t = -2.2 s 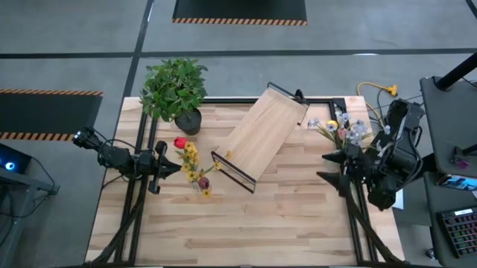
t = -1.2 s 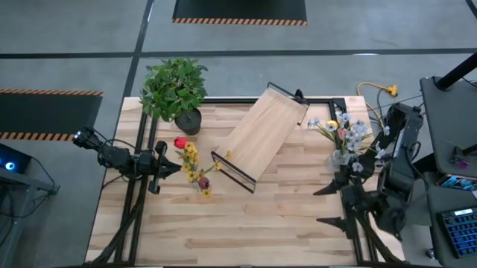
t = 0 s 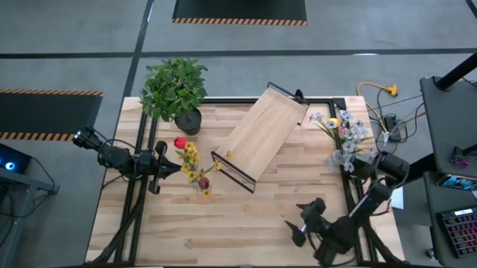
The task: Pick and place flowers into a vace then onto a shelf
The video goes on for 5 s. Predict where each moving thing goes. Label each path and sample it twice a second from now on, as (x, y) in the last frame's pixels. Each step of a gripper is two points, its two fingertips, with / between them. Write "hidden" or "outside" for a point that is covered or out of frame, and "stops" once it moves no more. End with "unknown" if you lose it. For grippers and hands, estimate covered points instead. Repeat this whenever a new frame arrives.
robot's right gripper: (286, 222)/(296, 207) (275, 215)/(287, 203) (299, 193)/(318, 189) (309, 185)/(328, 185) (322, 179)/(341, 180) (326, 168)/(345, 169) (325, 161)/(344, 162) (325, 158)/(344, 160) (326, 155)/(345, 157) (327, 153)/(345, 157) (325, 149)/(343, 153)

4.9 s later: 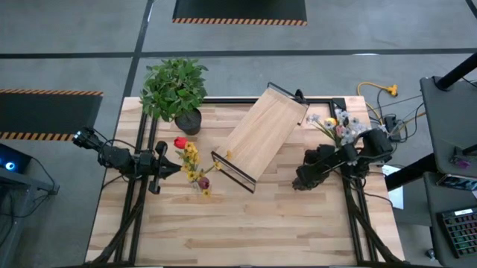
glass vase with pale blue flowers: (341, 138) (335, 136) (335, 136) (332, 135) (328, 134) (315, 136) (309, 139) (314, 150) (312, 160) (317, 149) (317, 150)
robot's right gripper: (326, 150)/(344, 154) (324, 149)/(342, 151) (326, 150)/(344, 153) (330, 150)/(341, 152) (325, 151)/(335, 151) (308, 146)/(317, 142) (310, 140)/(312, 138) (310, 154)/(318, 148) (312, 159)/(324, 150) (315, 154)/(326, 145) (318, 162)/(328, 152)

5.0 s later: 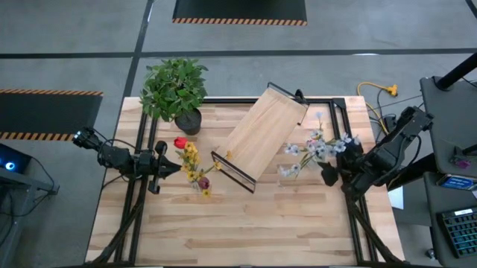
glass vase with pale blue flowers: (317, 150) (316, 151) (315, 152) (315, 152) (315, 152) (315, 152) (311, 151) (308, 152) (313, 152) (322, 142) (312, 124)
robot's right gripper: (318, 162)/(328, 152) (319, 167)/(331, 159) (314, 162)/(327, 157) (312, 167)/(325, 163) (308, 168)/(325, 163) (308, 160)/(325, 158) (306, 157)/(319, 156) (306, 159)/(318, 158) (296, 158)/(307, 152) (302, 131)/(314, 123) (287, 120)/(299, 111)

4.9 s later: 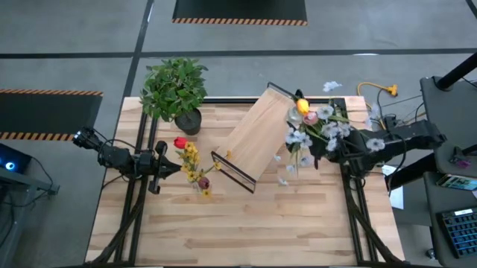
glass vase with pale blue flowers: (315, 127) (300, 110) (298, 106) (295, 101) (292, 92) (291, 88) stops
robot's left gripper: (181, 168)/(181, 168) (181, 168)/(181, 168) (181, 168)/(181, 168) (181, 168)/(181, 168) (181, 168)/(181, 168) (181, 168)/(181, 168) (181, 168)/(181, 168) (181, 169)/(181, 169) (181, 169)/(181, 169) (182, 168)/(182, 168) (184, 166)/(182, 178)
robot's right gripper: (289, 121)/(301, 113) (278, 113)/(287, 105) (274, 110)/(283, 102) (272, 112)/(281, 103) (272, 114)/(282, 103) (283, 127)/(291, 115) (290, 167)/(290, 151) (296, 179)/(294, 165) (298, 171)/(298, 171) (303, 164)/(303, 164) (303, 164)/(303, 164)

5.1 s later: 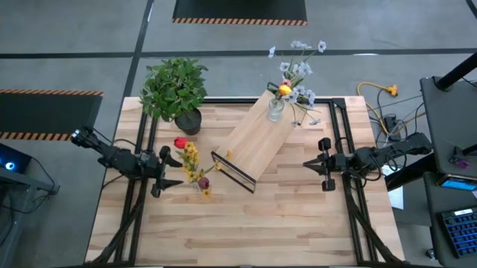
glass vase with yellow flowers and red tulips: (196, 168) (196, 168) (196, 168) (196, 169) (195, 163) (202, 161) (229, 140) (247, 128) stops
robot's left gripper: (185, 167)/(182, 180) (190, 171)/(190, 184) (198, 176)/(197, 189) (200, 173)/(200, 186) (200, 175)/(201, 182) (207, 170)/(207, 179) (232, 145)/(236, 153) (243, 134)/(248, 140) (241, 134)/(246, 140) (240, 133)/(247, 142) (229, 136)/(234, 148)

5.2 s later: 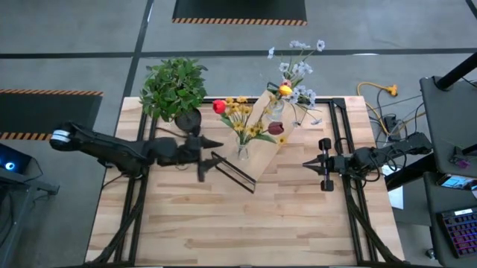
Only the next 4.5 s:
robot's left gripper: (222, 141)/(225, 153) (209, 156)/(208, 167) (207, 150)/(206, 151) (194, 150)/(194, 150) (183, 153)/(183, 153) (185, 155)/(185, 155) (185, 155)/(185, 155) (186, 156)/(186, 156) stops
robot's right gripper: (303, 165)/(303, 164) (303, 165)/(303, 164) (302, 158)/(302, 158) (302, 162)/(302, 162) (301, 159)/(302, 158) (309, 174)/(309, 173) (304, 165)/(304, 165) (303, 160)/(303, 160) stops

